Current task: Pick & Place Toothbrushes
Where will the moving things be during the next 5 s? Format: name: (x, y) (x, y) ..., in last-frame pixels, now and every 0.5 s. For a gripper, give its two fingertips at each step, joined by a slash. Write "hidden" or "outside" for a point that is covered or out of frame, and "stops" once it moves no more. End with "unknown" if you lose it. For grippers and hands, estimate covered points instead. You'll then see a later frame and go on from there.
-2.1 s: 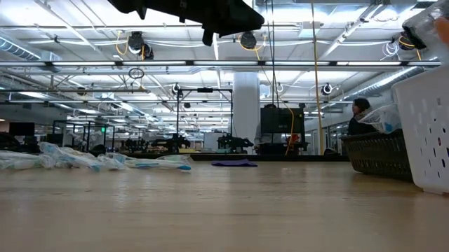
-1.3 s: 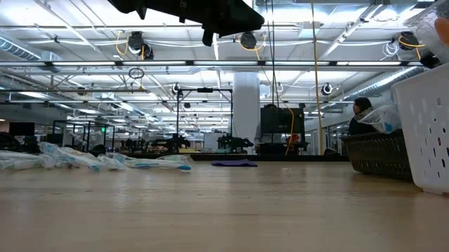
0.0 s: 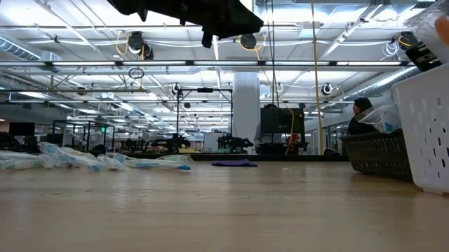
wrapped green toothbrush: (145, 160) (145, 160) (145, 160) (145, 160) (145, 160) (145, 160) (145, 160) (144, 160) (141, 160) (142, 155) (149, 141)
robot's left gripper: (260, 27)/(263, 23) (260, 27)/(263, 23) (260, 27)/(263, 23) (253, 41)/(256, 37) (191, 99)/(193, 98) (151, 135)/(150, 136) (134, 163)/(131, 165) (133, 154)/(130, 154) (131, 157)/(127, 158) (130, 169)/(127, 170) (140, 149)/(140, 149)
robot's right gripper: outside outside outside outside (361, 50)/(355, 53) (317, 56)/(313, 59) (318, 55)/(314, 59) (320, 59)/(315, 62) (320, 59)/(316, 63) (322, 67)/(318, 71) (320, 63)/(315, 66)

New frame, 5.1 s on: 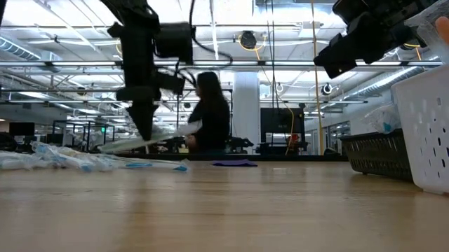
wrapped green toothbrush: (151, 138) (224, 65) (257, 40) (279, 42) (282, 48) (285, 53) (305, 44) (336, 28) hidden hidden hidden
robot's left gripper: (148, 140)/(148, 140) (228, 65)/(228, 64) (262, 33)/(262, 33) (282, 40)/(282, 40) (282, 42)/(282, 42) (287, 55)/(288, 54) (281, 56)/(285, 52) (265, 57)/(271, 52) (262, 65)/(268, 60) (261, 66)/(268, 60) (260, 68)/(266, 63)
robot's right gripper: (318, 59)/(314, 63) (306, 36)/(302, 40) (300, 24)/(294, 31) (286, 31)/(280, 39) (280, 28)/(276, 36) (277, 27)/(276, 28) (290, 17)/(289, 18) outside outside outside outside

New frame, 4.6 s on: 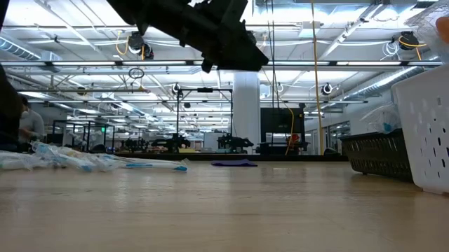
wrapped blue toothbrush: (138, 165) (138, 165) (138, 165) (138, 165) (138, 165) (138, 165) (138, 165) (138, 165) (138, 165) (133, 165) (144, 158)
robot's left gripper: (261, 67)/(267, 61) (260, 68)/(266, 63) (260, 68)/(266, 63) (260, 68)/(266, 63) (260, 69)/(266, 63) (257, 74)/(263, 70) (211, 108)/(216, 106) (149, 130)/(150, 131) (136, 141)/(134, 143) (125, 166)/(121, 170) (123, 169)/(123, 169)
robot's right gripper: outside outside outside outside outside outside (352, 11)/(344, 18) (313, 30)/(308, 36) (309, 39)/(304, 44) stops

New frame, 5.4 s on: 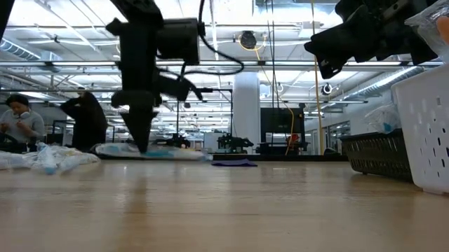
wrapped blue toothbrush: (153, 152) (196, 103) (232, 71) (267, 40) (288, 41) (288, 45) (302, 41) (332, 41) (365, 42) (375, 49) (380, 57)
robot's left gripper: (141, 152)/(141, 152) (189, 105)/(189, 105) (234, 61)/(234, 61) (263, 44)/(263, 44) (283, 50)/(283, 50) (282, 55)/(283, 54) (266, 59)/(272, 55) (253, 70)/(258, 66) stops
robot's right gripper: (310, 42)/(305, 47) (310, 44)/(305, 49) (301, 34)/(297, 40) (294, 21)/(290, 31) (288, 29)/(286, 38) (285, 38)/(285, 39) (295, 34)/(295, 35) (341, 35)/(340, 36) (370, 54)/(369, 54) (371, 65)/(369, 65) (382, 65)/(380, 65)

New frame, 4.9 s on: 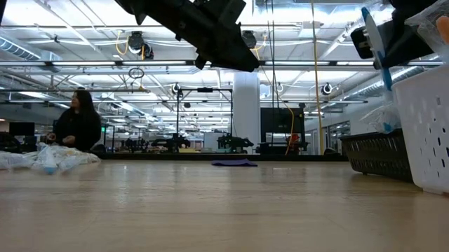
wrapped blue toothbrush: (379, 56) (386, 62) (389, 70) (387, 80) (384, 90) (381, 101) (377, 112) (373, 122) stops
robot's left gripper: (254, 68)/(259, 65) (254, 68)/(259, 65) (254, 68)/(259, 65) (254, 68)/(259, 65) (254, 68)/(259, 65) (254, 68)/(259, 65) (211, 90)/(217, 87) (102, 103)/(110, 104) (48, 130)/(58, 133) (40, 136)/(50, 139) (45, 140)/(57, 142)
robot's right gripper: (379, 66)/(377, 67) (392, 84)/(390, 84) (391, 82)/(389, 82) (389, 94)/(380, 93) (394, 106)/(378, 105) (396, 101)/(370, 99) (354, 76)/(340, 75) (345, 65)/(333, 66) stops

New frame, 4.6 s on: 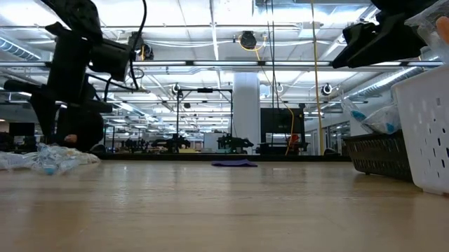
wrapped gray toothbrush: (49, 156) (48, 157) (47, 155) (58, 136) (95, 108) (146, 88) (204, 49) (259, 43) (265, 42) stops
wrapped white toothbrush: (60, 157) (59, 158) (58, 158) (66, 149) (88, 142) (106, 151) stops
robot's left gripper: (41, 136)/(52, 139) (39, 143)/(51, 146) (40, 158)/(47, 159) (67, 137)/(69, 137) (112, 108)/(113, 107) (174, 79)/(175, 78) (222, 29)/(222, 28) (267, 21)/(267, 21) (272, 17)/(273, 16) (272, 18)/(273, 17) (272, 20)/(273, 20)
robot's right gripper: (346, 66)/(333, 66) (346, 66)/(334, 66) (346, 66)/(334, 66) (346, 66)/(334, 66) (346, 66)/(334, 66) (340, 54)/(329, 57) (327, 18)/(319, 28) (313, 8)/(308, 20) (287, 14)/(286, 25) (271, 4)/(269, 16) (267, 11)/(266, 13)

